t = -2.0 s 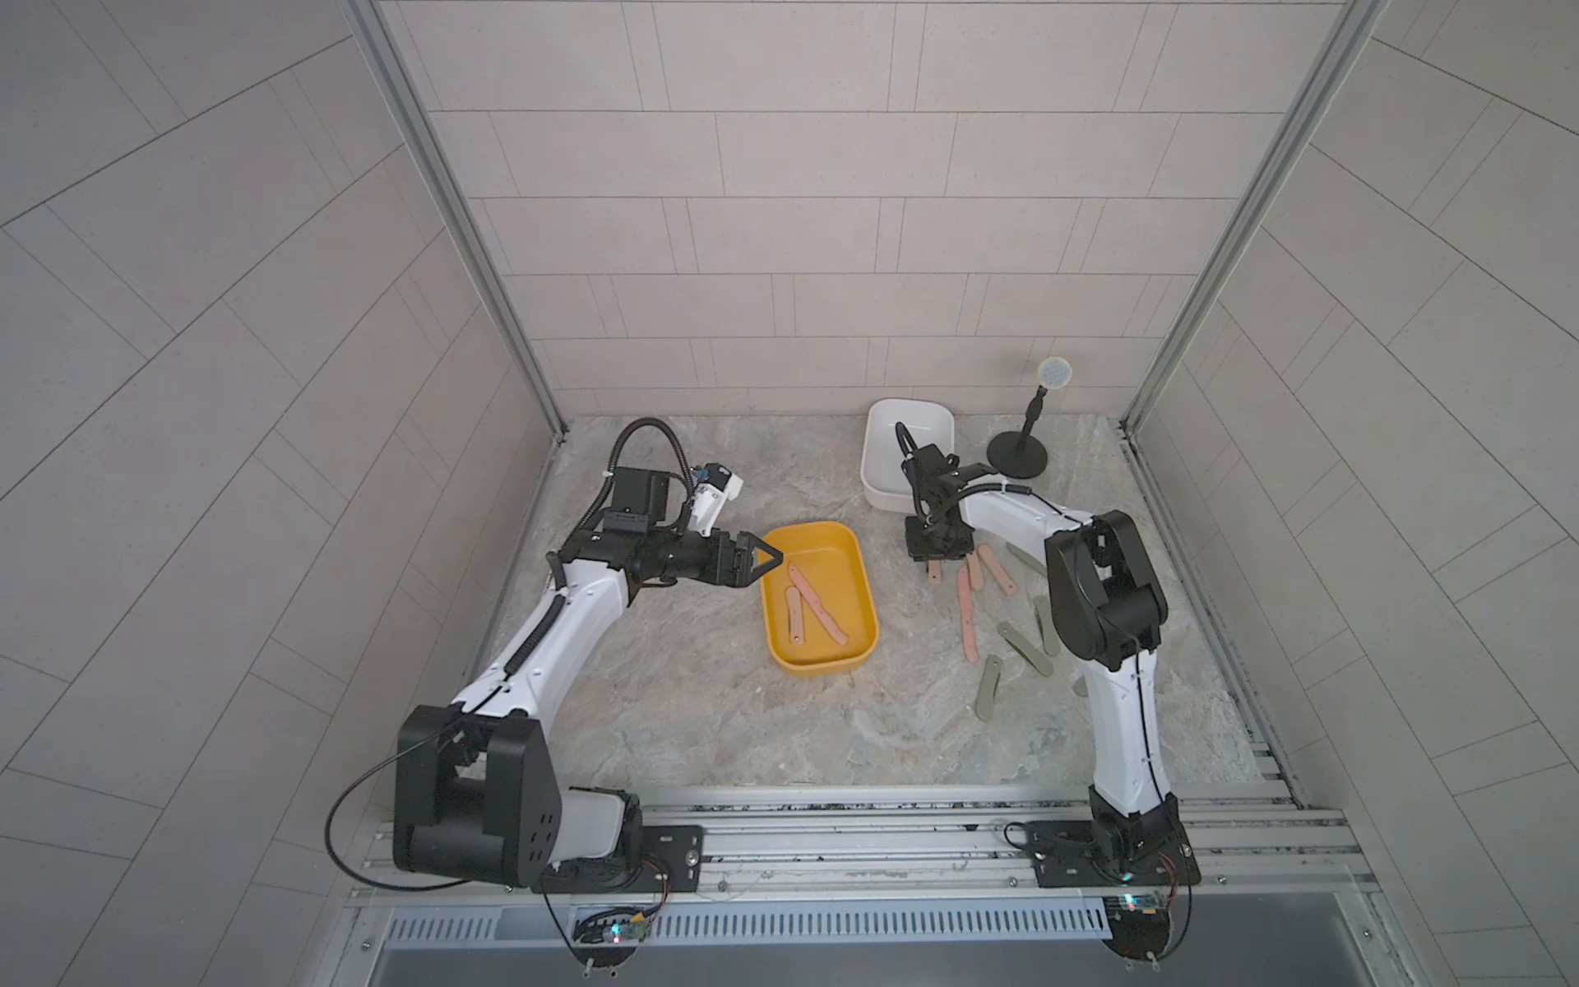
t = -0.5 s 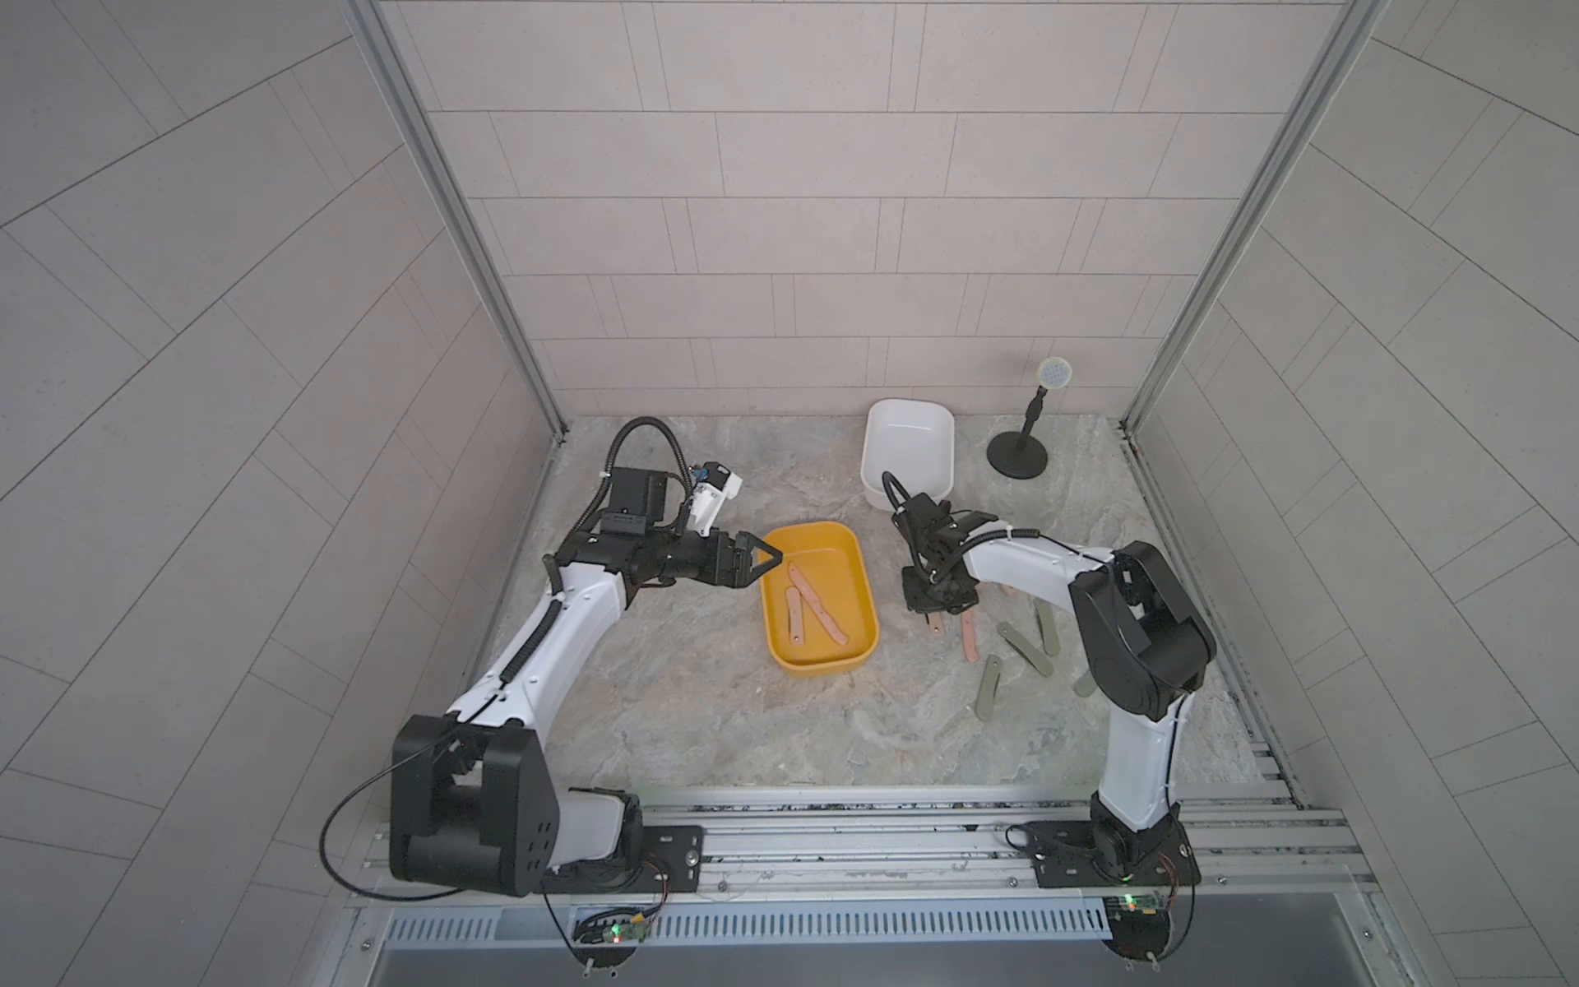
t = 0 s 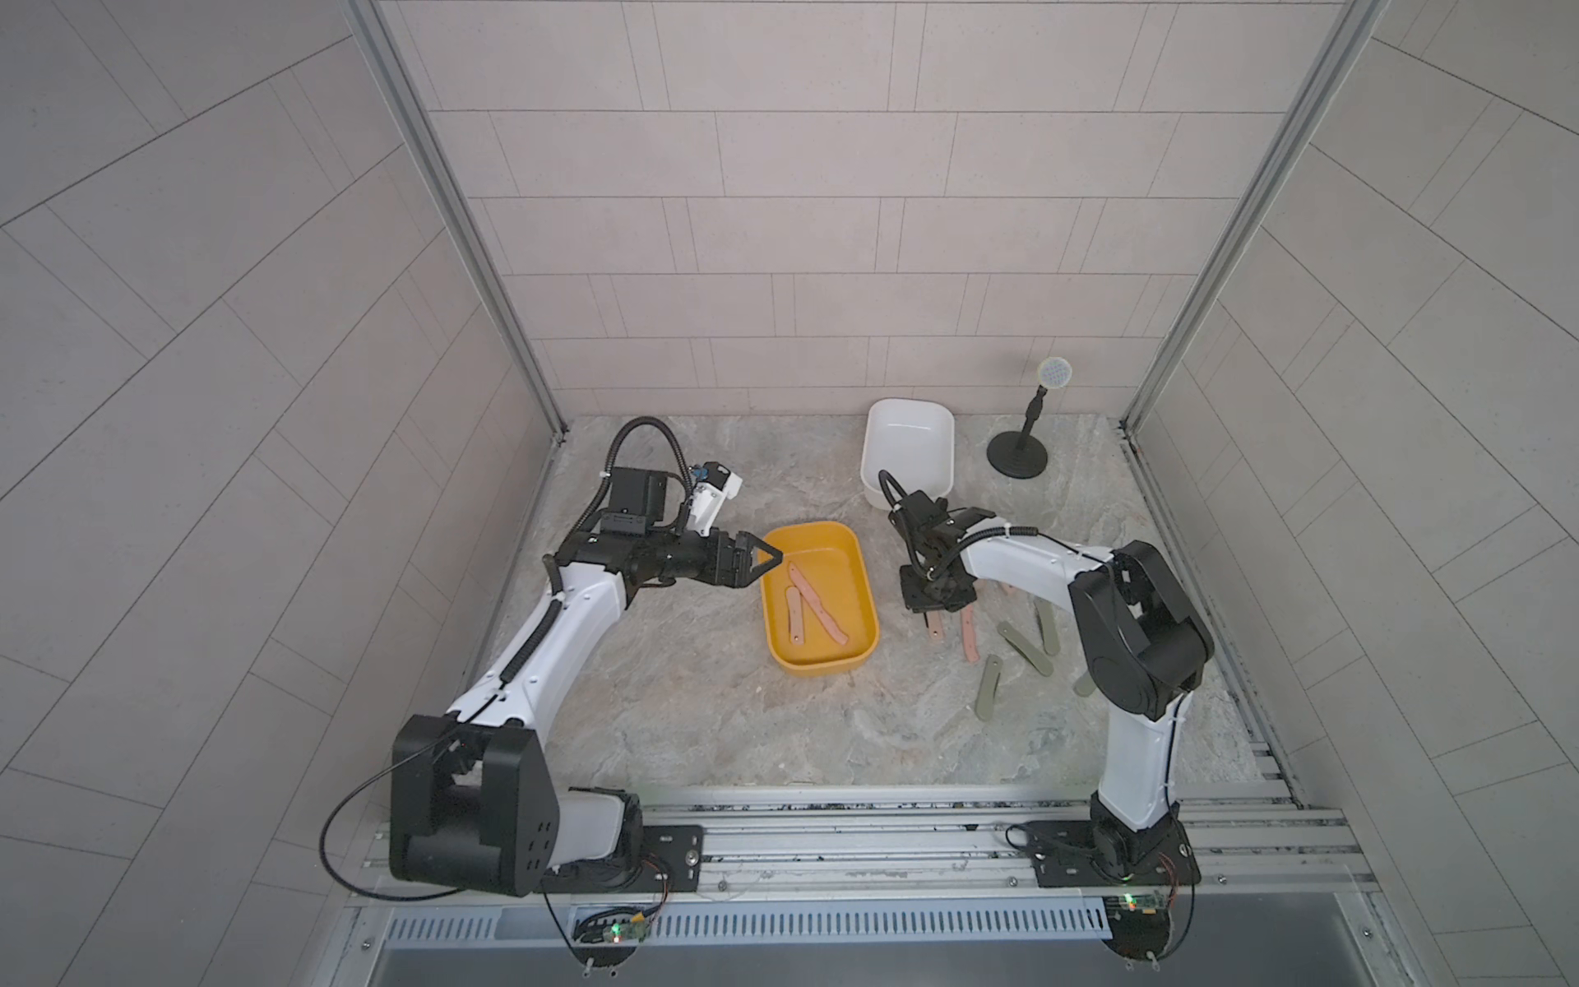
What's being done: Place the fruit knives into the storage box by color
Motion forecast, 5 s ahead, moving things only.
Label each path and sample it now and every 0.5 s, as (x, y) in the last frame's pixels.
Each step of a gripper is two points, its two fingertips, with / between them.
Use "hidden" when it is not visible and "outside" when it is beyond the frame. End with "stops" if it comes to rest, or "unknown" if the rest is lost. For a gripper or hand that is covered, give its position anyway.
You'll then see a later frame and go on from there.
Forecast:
short pink fruit knife: (938, 624) (933, 614) (933, 612) (935, 616) (933, 609) (893, 597) (844, 585) (837, 593) stops
left gripper: (782, 555)/(782, 560) (782, 555)/(782, 560) (782, 555)/(782, 560) (782, 555)/(782, 560) (782, 555)/(782, 560) (767, 553)/(767, 558) (747, 550)/(747, 555) stops
right gripper: (928, 627)/(945, 624) (925, 627)/(940, 624) (923, 625)/(940, 622) (925, 626)/(940, 624) (925, 619)/(938, 616) (886, 607)/(898, 605) (836, 595)/(849, 592) (831, 602)/(845, 599) (827, 602)/(843, 598) (829, 599)/(846, 595) (851, 585)/(869, 582)

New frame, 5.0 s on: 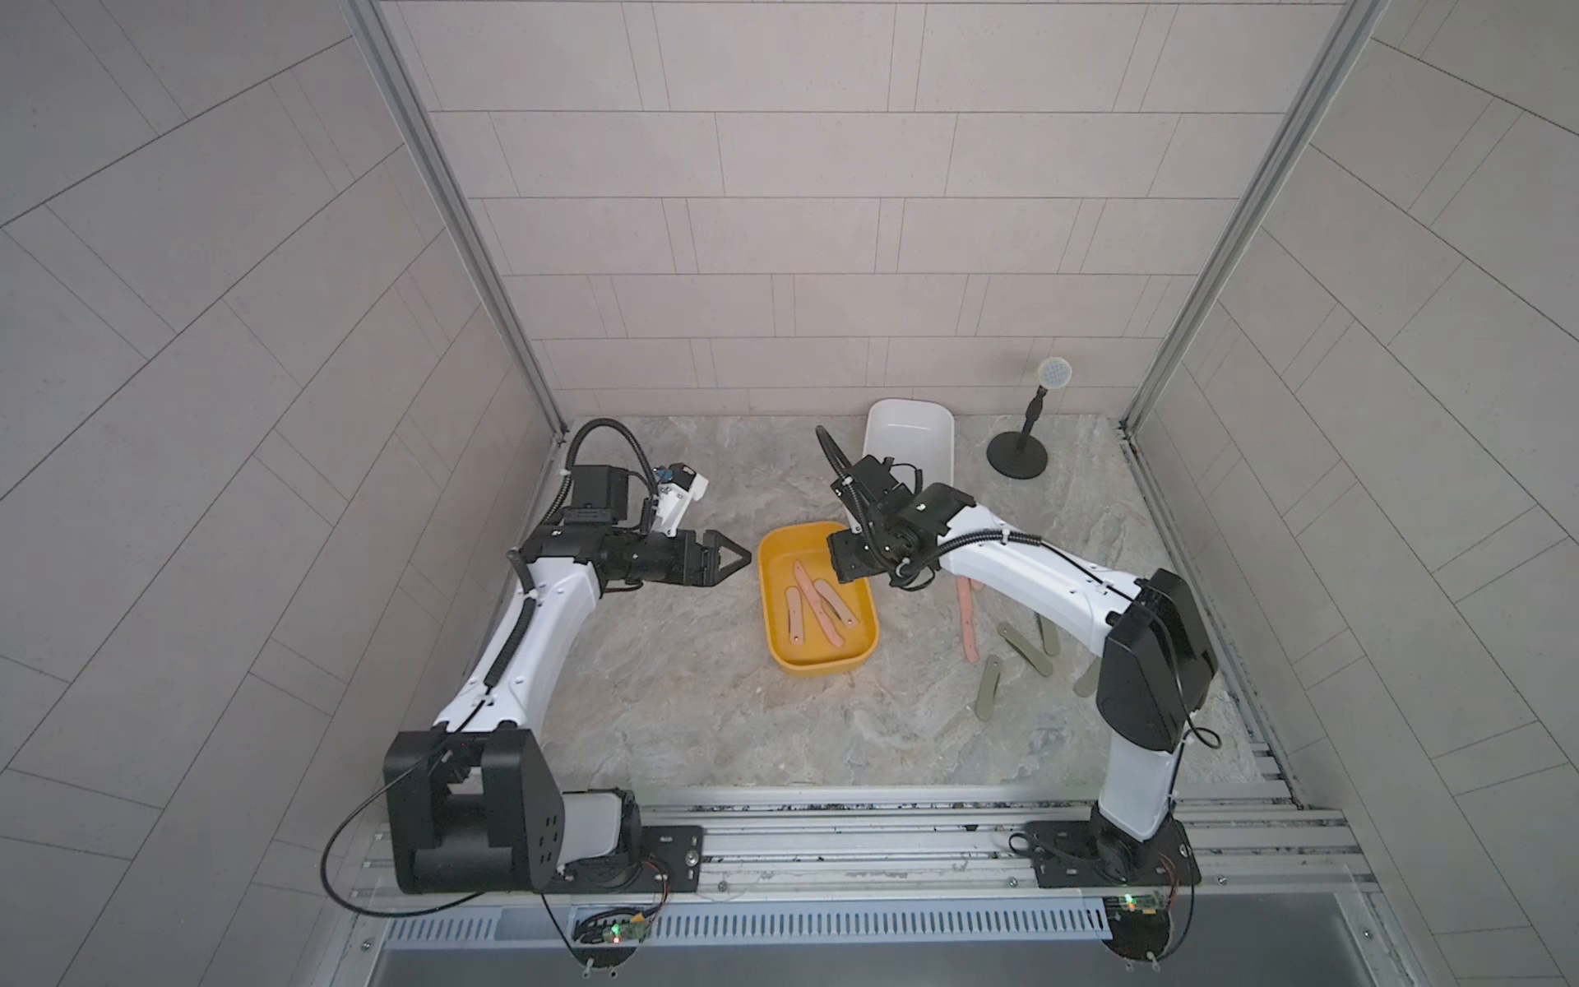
left gripper: (753, 555)/(753, 560) (785, 540)/(785, 545) (792, 551)/(792, 556) (793, 555)/(793, 560) (792, 555)/(792, 560) (792, 555)/(792, 560) (791, 555)/(791, 560) (789, 557)/(789, 562) (786, 571)/(786, 576) (779, 583)/(779, 588) (777, 585)/(777, 590)
right gripper: (851, 585)/(868, 582) (920, 585)/(938, 582) (950, 606)/(968, 603) (961, 626)/(978, 624) (960, 637)/(976, 635) (957, 638)/(972, 635) (944, 632)/(959, 630) stops

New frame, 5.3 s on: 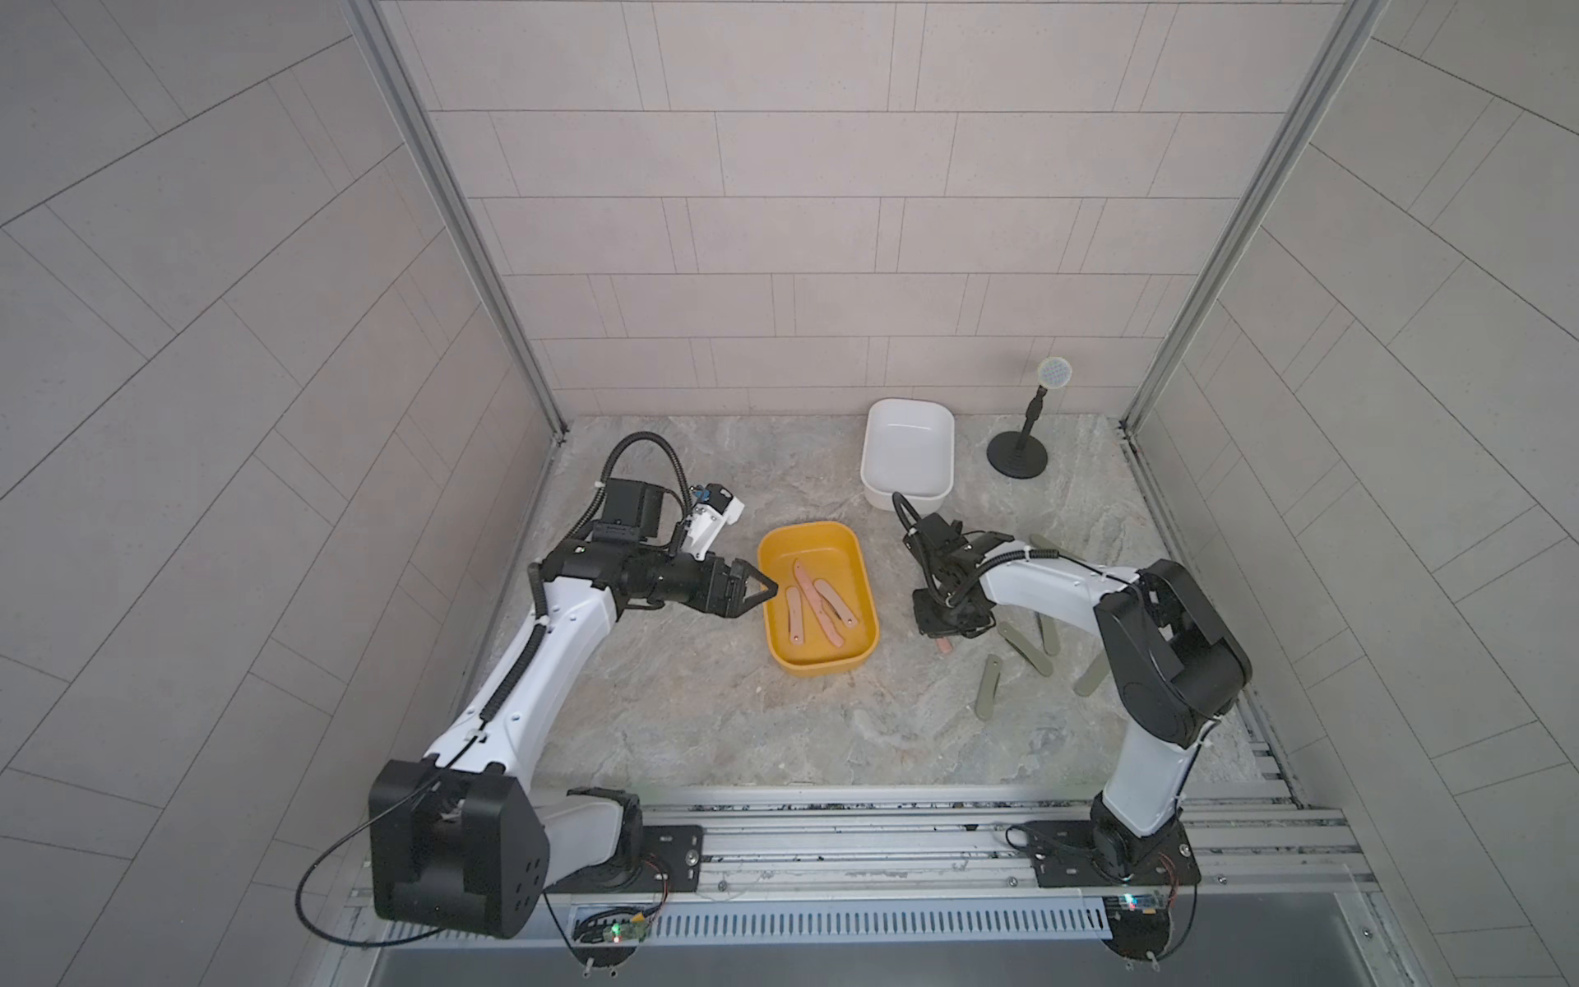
long pink fruit knife: (940, 614) (940, 614) (945, 617) (908, 607) (871, 597) (834, 587) (830, 603) stops
right gripper: (938, 639)/(952, 637) (938, 639)/(952, 637) (943, 642)/(957, 639) (907, 632)/(921, 628) (872, 622)/(885, 618) (836, 612)/(849, 607) (831, 624)/(843, 619) (825, 620)/(841, 615) (822, 611)/(839, 606) (834, 607)/(851, 603) (858, 598)/(875, 596)

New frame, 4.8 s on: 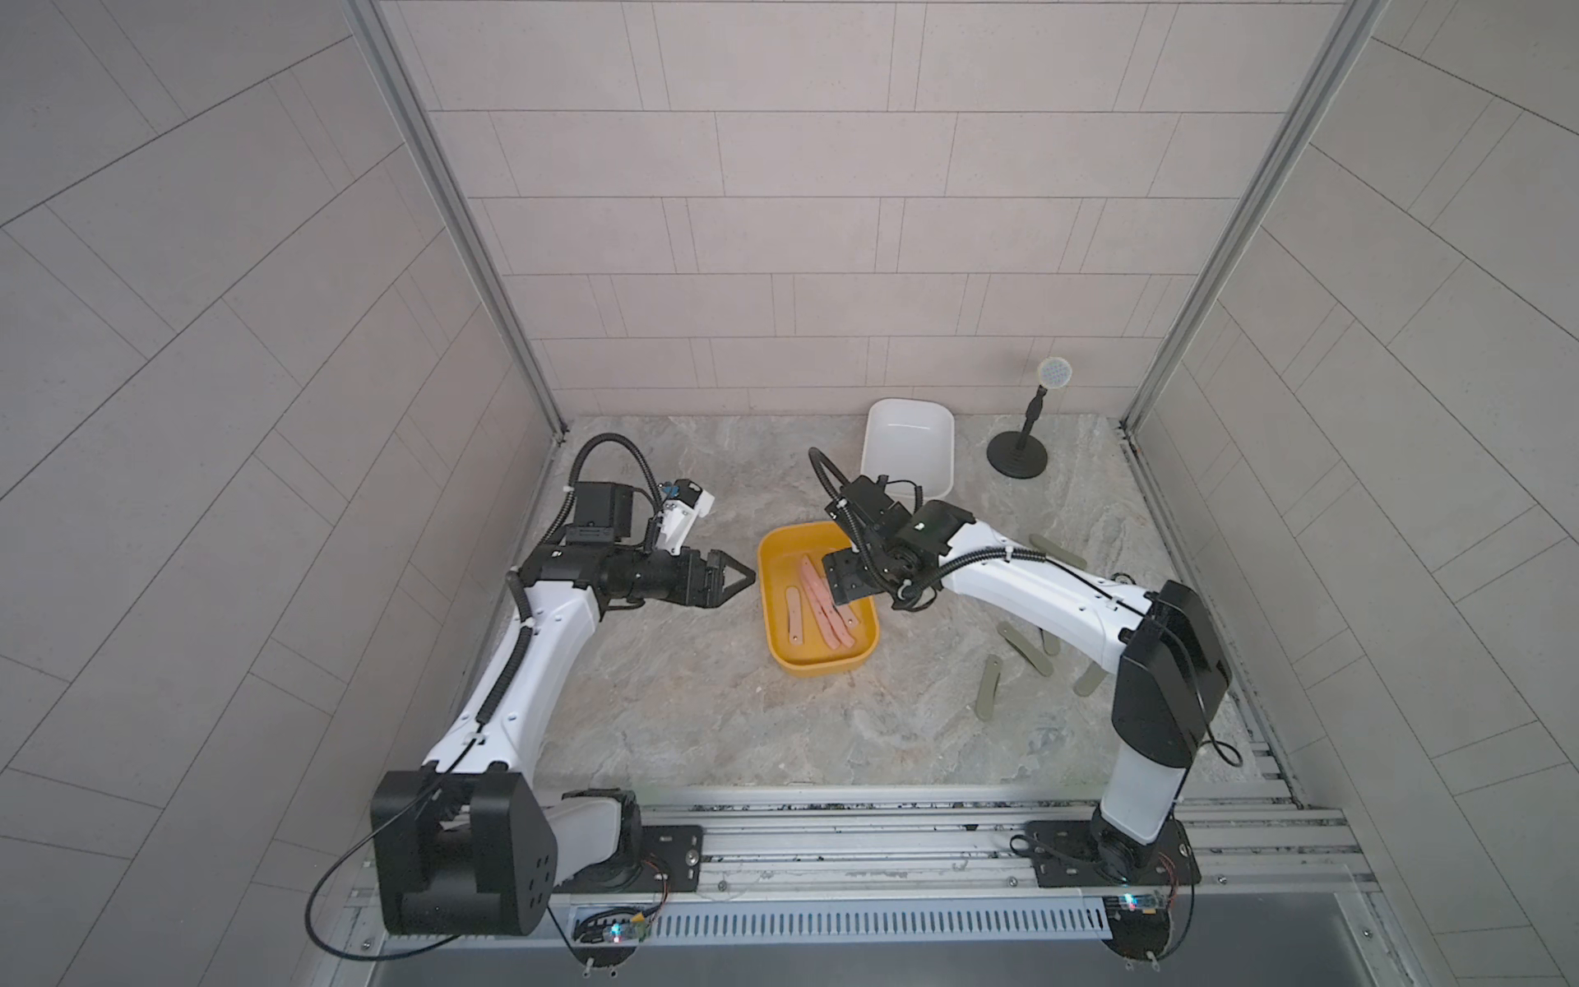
left gripper: (757, 575)/(757, 580) (772, 582)/(772, 587) (792, 572)/(792, 577) stops
right gripper: (841, 602)/(859, 600) (883, 592)/(901, 590) (938, 592)/(955, 590) (952, 599)/(969, 597) (962, 600)/(979, 597) (962, 594)/(979, 594) (962, 586)/(979, 586) stops

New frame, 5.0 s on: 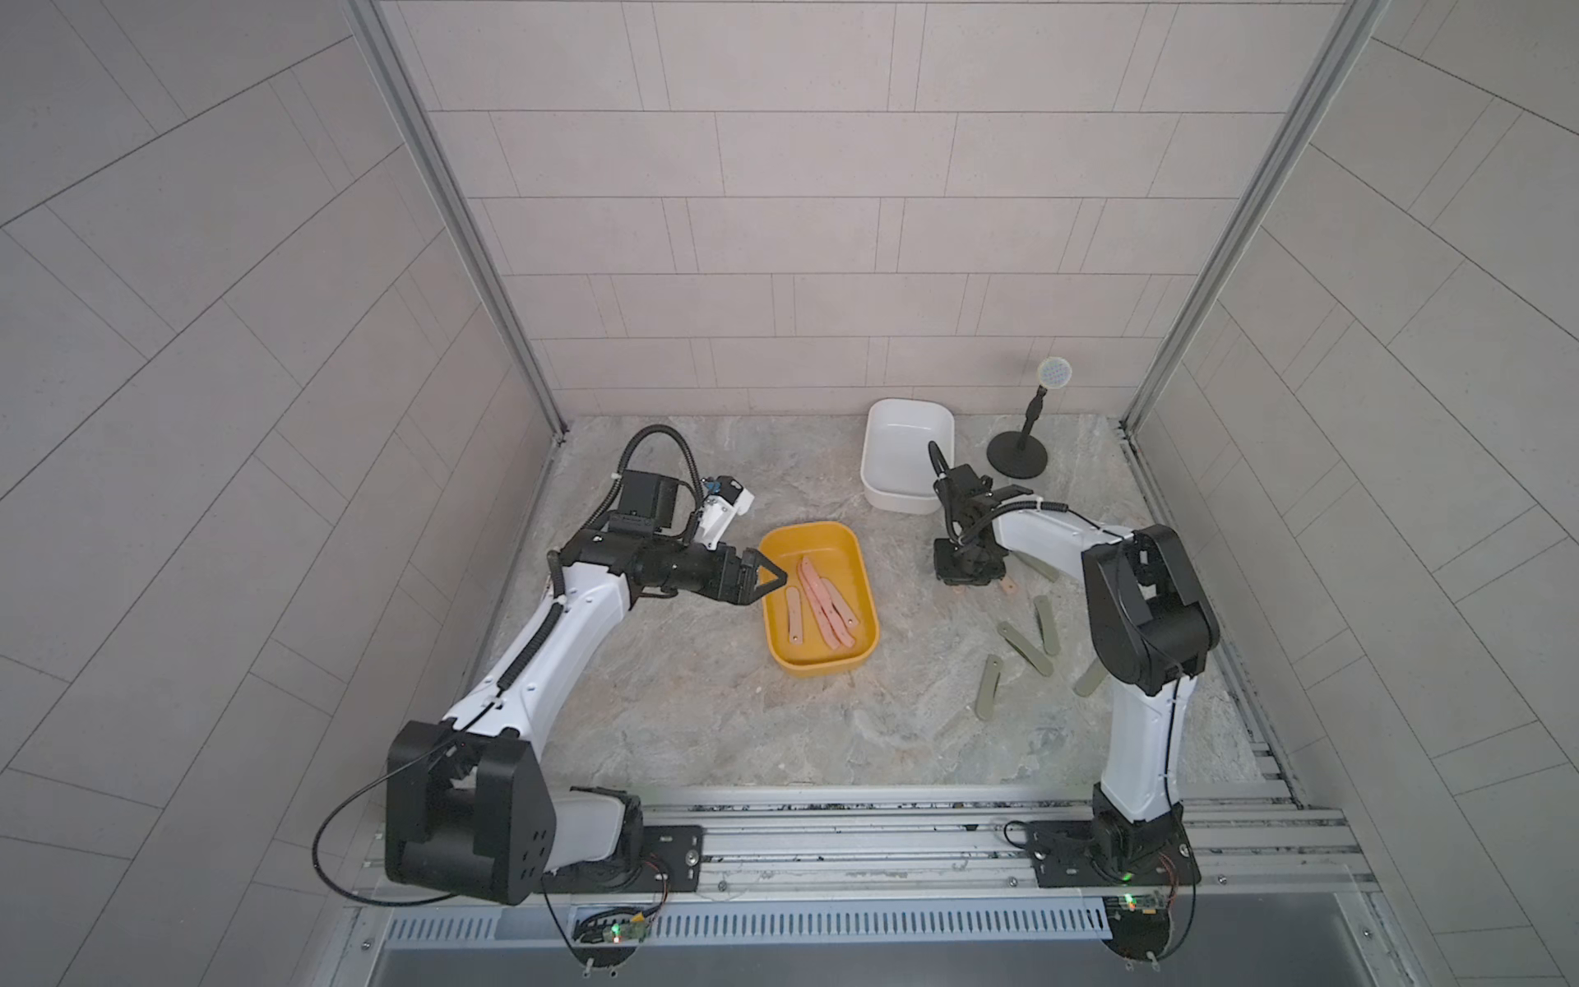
short pink fruit knife: (962, 568) (950, 577) (950, 580) (947, 586) (940, 586) (908, 565) (852, 571) (842, 588) stops
left gripper: (787, 575)/(787, 580) (777, 572)/(777, 577) (779, 572)/(779, 577) (775, 569)/(775, 574) (769, 567)/(769, 572) (762, 566)/(762, 571) (753, 568)/(753, 573) (753, 570)/(753, 575) (753, 571)/(753, 576) (753, 572)/(753, 577) (764, 559)/(764, 564)
right gripper: (955, 585)/(970, 585) (943, 597)/(957, 595) (942, 600)/(957, 597) (939, 605)/(954, 602) (933, 604)/(948, 601) (902, 585)/(917, 582) (847, 591)/(861, 588) (834, 605)/(849, 603) (835, 598)/(851, 595) (836, 590)/(853, 588) (892, 572)/(910, 570)

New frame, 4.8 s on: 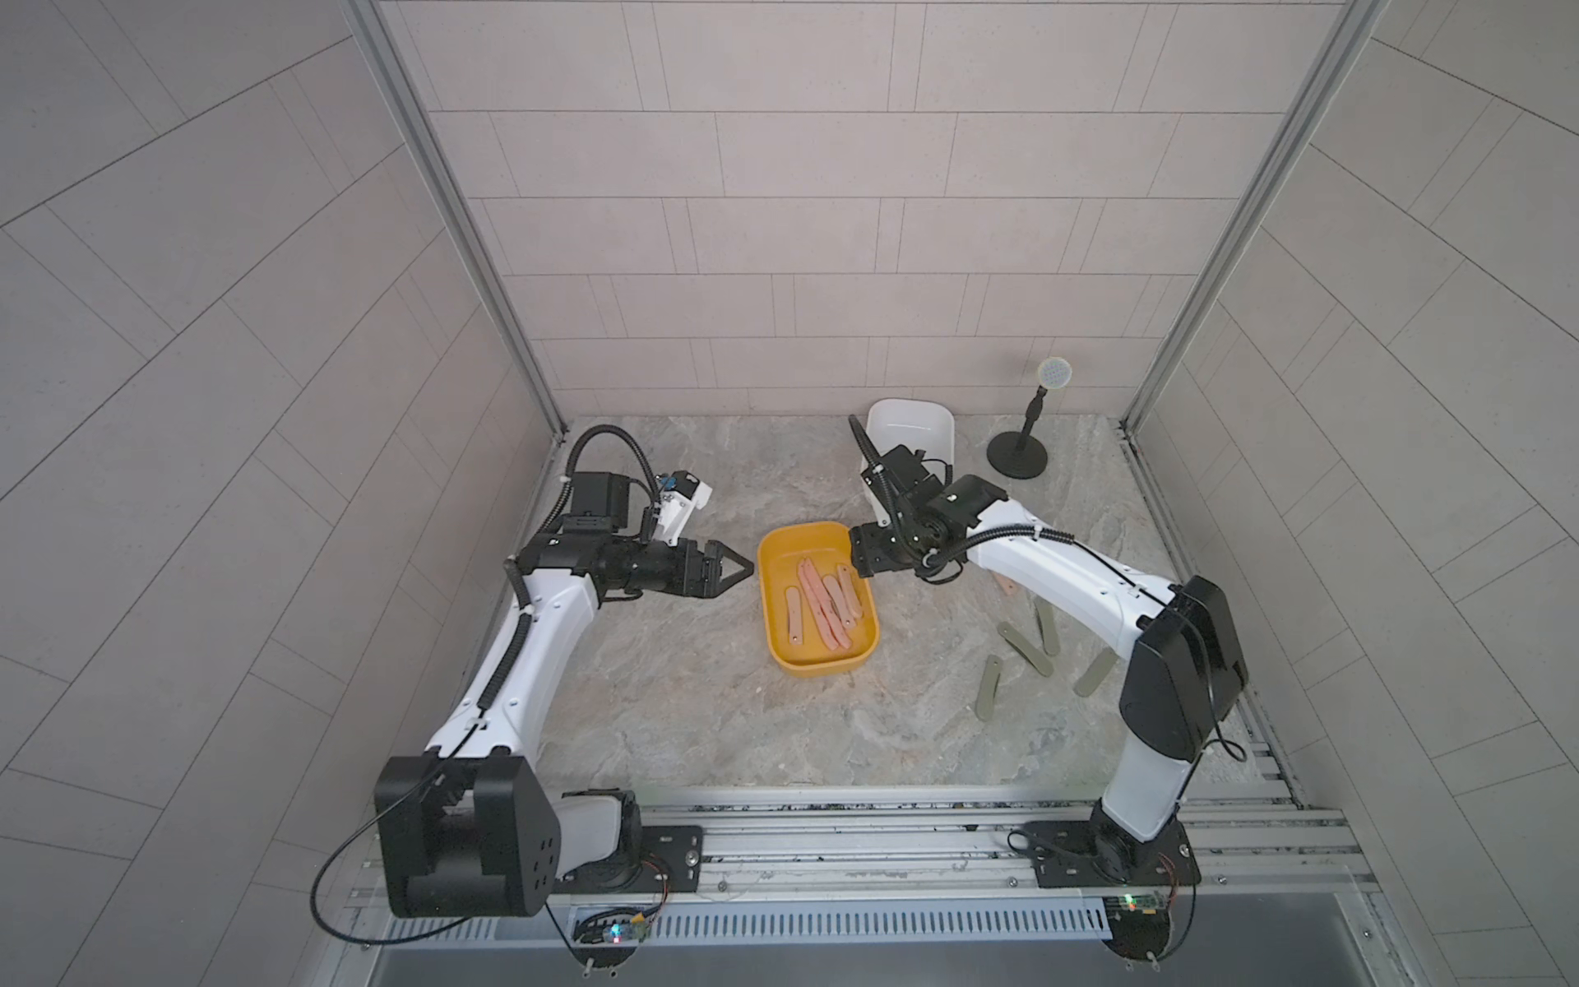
short pink fruit knife: (997, 570) (997, 570) (997, 570) (997, 570) (996, 570) (995, 570) (978, 578) (958, 589) stops
left gripper: (755, 565)/(755, 570) (774, 551)/(774, 556) (790, 542)/(790, 547) (792, 548)/(792, 553) stops
right gripper: (866, 577)/(883, 575) (922, 565)/(939, 564) (969, 557)/(986, 557) (977, 564)/(995, 564) (985, 571)/(1002, 571) (986, 576)/(1002, 576) (970, 587)/(985, 586) (951, 598)/(966, 596) (944, 595)/(959, 592) stops

